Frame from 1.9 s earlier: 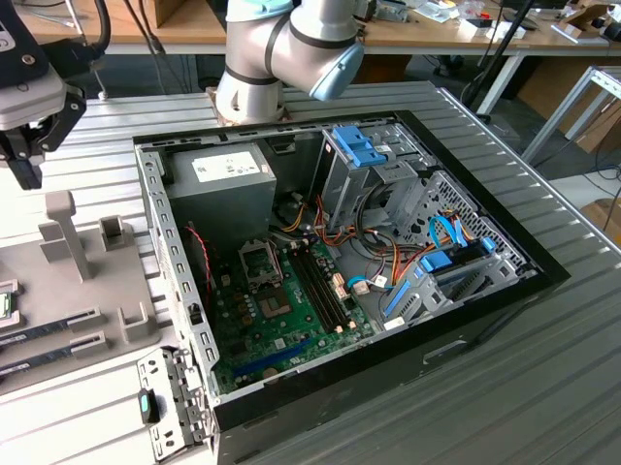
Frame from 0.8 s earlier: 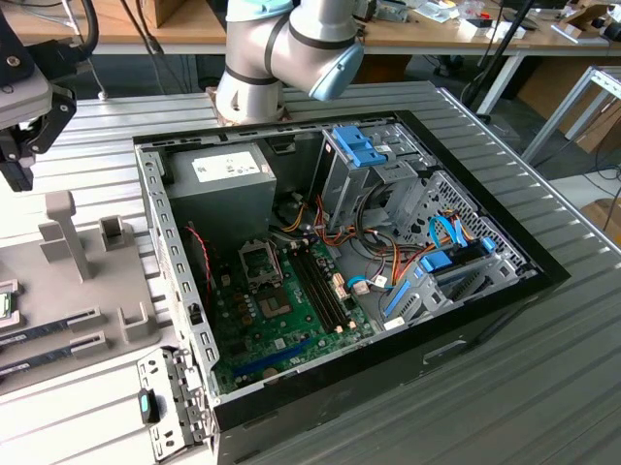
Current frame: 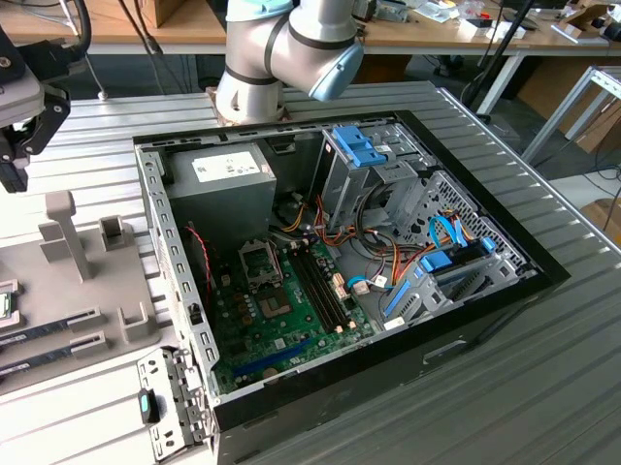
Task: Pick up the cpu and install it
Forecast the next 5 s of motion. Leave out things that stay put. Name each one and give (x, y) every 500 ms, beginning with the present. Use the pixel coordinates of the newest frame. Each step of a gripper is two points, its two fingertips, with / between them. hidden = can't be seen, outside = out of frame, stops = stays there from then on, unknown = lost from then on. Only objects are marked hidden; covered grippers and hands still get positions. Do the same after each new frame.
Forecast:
gripper: (19, 185)/(18, 185) (14, 186)/(13, 186) (10, 187)/(9, 187) (8, 188)/(7, 188) (5, 189)/(4, 189) outside outside outside stops

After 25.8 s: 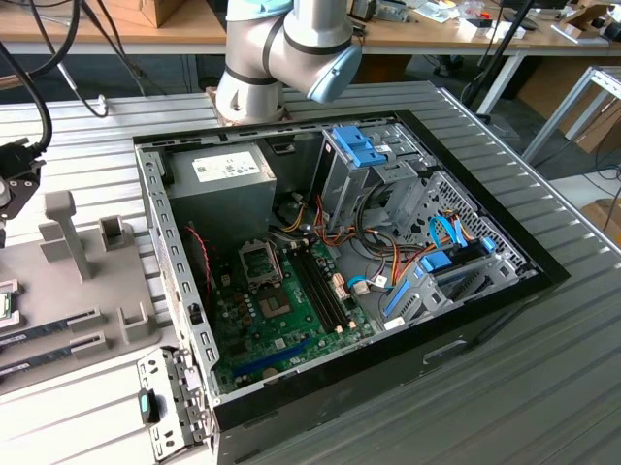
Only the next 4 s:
gripper: outside outside outside (0, 245)/outside (4, 251)/(4, 251) (5, 252)/(4, 252) (5, 253)/(5, 253) (5, 253)/(5, 253) (10, 252)/outside

